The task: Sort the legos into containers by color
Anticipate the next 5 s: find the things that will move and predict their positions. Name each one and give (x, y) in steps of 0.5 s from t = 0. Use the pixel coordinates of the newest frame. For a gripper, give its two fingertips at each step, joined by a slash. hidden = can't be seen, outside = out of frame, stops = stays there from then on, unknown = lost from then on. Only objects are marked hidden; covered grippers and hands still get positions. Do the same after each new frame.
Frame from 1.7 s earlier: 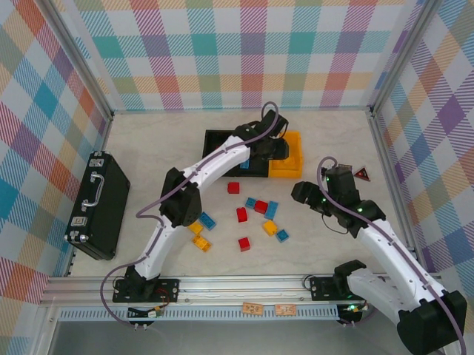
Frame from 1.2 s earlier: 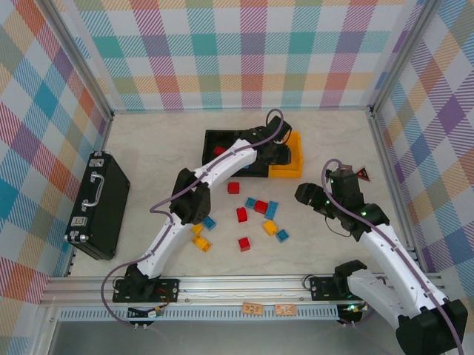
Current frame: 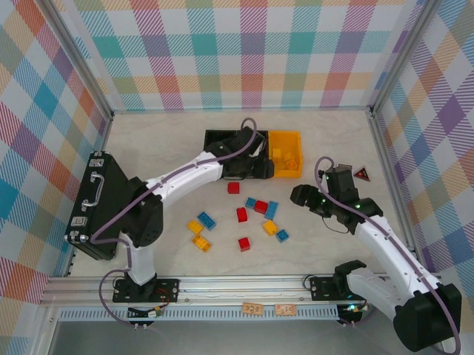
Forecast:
red rectangular lego brick: (241, 214) (241, 214) (241, 214) (241, 214) hidden hidden hidden hidden (227, 152) stops
robot's left gripper: (256, 171)/(269, 171) (228, 193)/(241, 192) (231, 212)/(246, 210) (234, 214)/(249, 213) (235, 214)/(242, 214) (220, 190)/(228, 189) (215, 154)/(223, 153) (219, 145)/(226, 144) (221, 147)/(230, 146) (219, 150)/(230, 148) (211, 167)/(224, 164)
robot's right gripper: (293, 195)/(308, 202) (274, 199)/(289, 203) (268, 203)/(283, 206) (269, 206)/(283, 209) (268, 206)/(282, 208) (263, 200)/(277, 203) (255, 184)/(268, 187) (254, 184)/(268, 187) (254, 184)/(268, 187) (255, 184)/(268, 188) (258, 188)/(273, 190)

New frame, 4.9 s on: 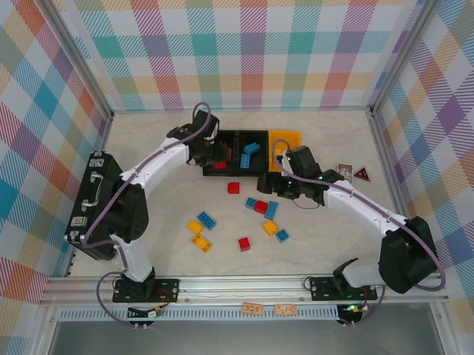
long blue lego brick: (207, 220) (207, 220) (207, 220) (207, 220) (209, 220) (216, 218) (216, 218) (218, 213) (233, 188) (250, 167) (254, 158)
robot's left gripper: (213, 160)/(225, 158) (201, 191)/(216, 188) (190, 217)/(207, 211) (194, 220)/(212, 215) (204, 216)/(220, 212) (216, 211)/(232, 208) (208, 214)/(225, 211) (214, 215)/(220, 214) (232, 183)/(239, 183) (249, 162)/(255, 161) (249, 156)/(255, 155)
robot's right gripper: (258, 187)/(272, 190) (256, 195)/(271, 197) (255, 198)/(269, 200) (255, 200)/(269, 202) (256, 202)/(270, 204) (256, 201)/(270, 203) (257, 203)/(271, 205) (258, 203)/(272, 205) (262, 198)/(276, 200) (272, 185)/(287, 189) (276, 184)/(291, 189)

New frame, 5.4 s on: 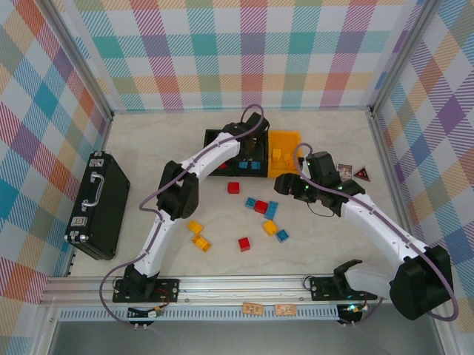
red square lego brick: (233, 188) (233, 188) (233, 188) hidden hidden hidden hidden hidden hidden (217, 160) (217, 160)
robot's left gripper: (246, 157)/(257, 157) (247, 155)/(258, 155) (227, 174)/(242, 174) (223, 184)/(241, 183) (228, 186)/(239, 186) (225, 185)/(235, 185) (213, 165)/(224, 165) (214, 161)/(224, 161) (213, 158)/(223, 159) (210, 155)/(225, 156) (208, 155)/(223, 155)
robot's right gripper: (277, 185)/(292, 189) (277, 185)/(292, 190) (269, 192)/(282, 196) (260, 194)/(273, 197) (261, 195)/(274, 198) (261, 195)/(274, 198) (257, 193)/(270, 196) stops

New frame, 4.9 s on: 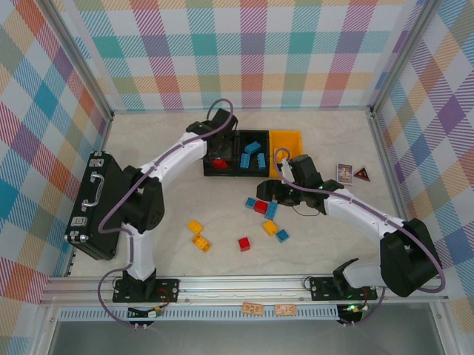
yellow square lego brick: (270, 228) (270, 228) (270, 228) hidden hidden hidden hidden hidden hidden (287, 148) hidden
robot's left gripper: (208, 153)/(224, 153) (203, 176)/(219, 175) (205, 201)/(220, 199) (208, 207)/(222, 204) (211, 207)/(226, 204) (219, 203)/(233, 199) (237, 182)/(250, 178) (237, 182)/(250, 179) (233, 184)/(246, 180) (221, 187)/(235, 183) (199, 203)/(217, 197)
robot's right gripper: (257, 194)/(270, 197) (260, 201)/(274, 204) (260, 220)/(276, 217) (264, 231)/(275, 227) (265, 227)/(272, 224) (269, 195)/(276, 194) (285, 159)/(292, 160) (281, 144)/(288, 145) (281, 142)/(291, 143) (281, 142)/(293, 144) (273, 161)/(286, 162)

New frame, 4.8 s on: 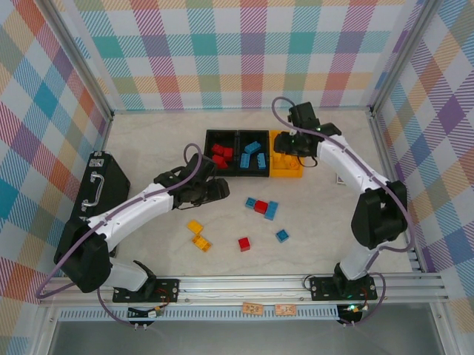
yellow square lego brick: (196, 227) (195, 228) (195, 228) (195, 229) (207, 203) (224, 179) (250, 163) hidden hidden (278, 164) (278, 164)
robot's left gripper: (208, 196)/(224, 191) (188, 213)/(207, 205) (185, 233)/(203, 224) (190, 231)/(199, 226) (197, 209)/(204, 206) (221, 179)/(228, 177) (252, 161)/(259, 159) (275, 154)/(282, 153) (278, 156)/(288, 153) (272, 160)/(283, 157) (254, 175)/(267, 173)
robot's right gripper: (278, 147)/(291, 149) (262, 178)/(275, 178) (260, 191)/(272, 191) (259, 190)/(271, 191) (258, 189)/(270, 190) (273, 190)/(286, 192) (289, 188)/(302, 192) (291, 192)/(305, 198) (293, 191)/(307, 197) (294, 192)/(308, 198) (290, 203)/(304, 207)

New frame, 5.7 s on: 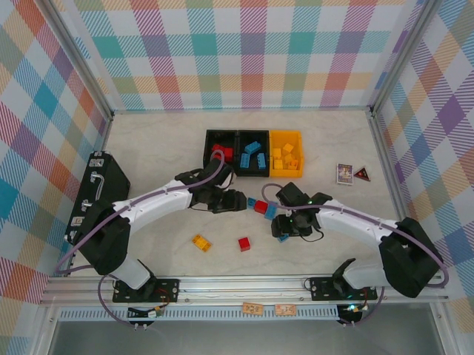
blue square lego brick: (282, 236) hidden hidden hidden hidden hidden (256, 163) hidden (256, 163) stops
long yellow lego brick: (201, 243) (201, 243) (201, 243) (201, 243) (201, 243) (201, 243) (201, 243) (201, 243) (203, 239) (213, 222) (222, 205)
robot's left gripper: (230, 208)/(243, 206) (228, 211)/(241, 209) (224, 210)/(237, 208) (214, 200)/(228, 196) (208, 203)/(221, 199) (204, 206)/(218, 202) (197, 211)/(212, 206) (190, 228)/(208, 219) (189, 248)/(206, 238) (198, 243)/(204, 240) (209, 217)/(215, 214)
robot's right gripper: (277, 233)/(293, 232) (275, 239)/(287, 237) (267, 218)/(276, 217) (254, 174)/(262, 174) (246, 161)/(255, 160) (247, 160)/(257, 159) (247, 160)/(260, 159) (250, 178)/(263, 178) (254, 201)/(267, 200) stops

